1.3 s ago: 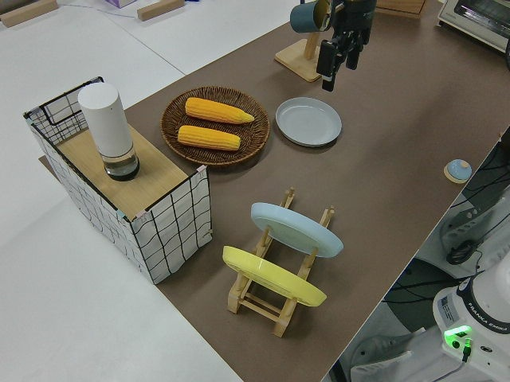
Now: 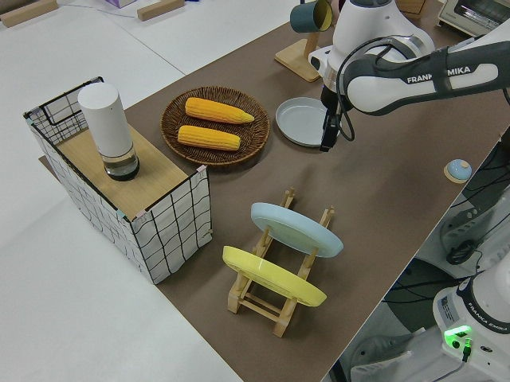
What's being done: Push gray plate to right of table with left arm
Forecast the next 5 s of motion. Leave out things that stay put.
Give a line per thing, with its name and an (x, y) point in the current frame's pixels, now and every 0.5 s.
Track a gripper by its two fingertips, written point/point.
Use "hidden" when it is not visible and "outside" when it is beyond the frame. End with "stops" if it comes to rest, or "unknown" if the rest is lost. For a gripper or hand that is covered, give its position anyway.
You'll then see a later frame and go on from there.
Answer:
gray plate: (308, 122) (308, 122) (308, 122) (313, 121) (317, 121) (322, 120) (334, 114) (345, 108) (357, 102) (368, 95) (383, 84)
black robot gripper: (324, 150)/(338, 123) (323, 158)/(333, 129) (321, 165)/(329, 134) (323, 158)/(329, 136) (325, 152)/(329, 139) (328, 145)/(329, 141) (340, 138)/(341, 135) (353, 132)/(353, 128) (365, 125)/(365, 121) (377, 118)/(377, 115) (392, 105)/(392, 102)

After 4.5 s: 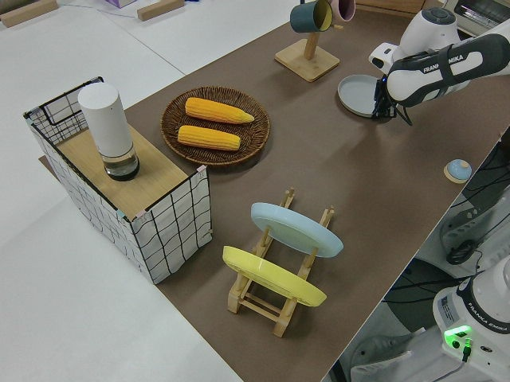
gray plate: (367, 96) (382, 84) (393, 78) (404, 74) (414, 70) (421, 69) (426, 68) stops
black robot gripper: (376, 119)/(376, 115) (391, 106)/(391, 103) (403, 99)/(403, 96) (414, 94)/(413, 91) (424, 90)/(423, 87) (430, 89)/(429, 85) (435, 88)/(433, 84) (435, 90)/(431, 80) (435, 92)/(429, 76) (433, 90)/(426, 70) (426, 76)/(420, 58)

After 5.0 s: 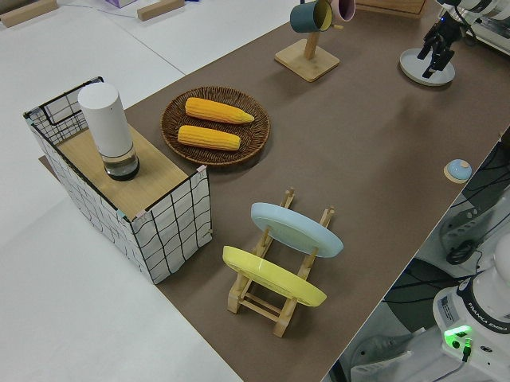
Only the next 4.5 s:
black robot gripper: (426, 76)/(420, 58) (406, 67)/(407, 50) (387, 58)/(394, 42) (367, 53)/(380, 38) (344, 69)/(363, 52) (321, 85)/(345, 66) (300, 91)/(329, 70) (298, 93)/(327, 70) (303, 92)/(331, 70) (307, 92)/(334, 69)

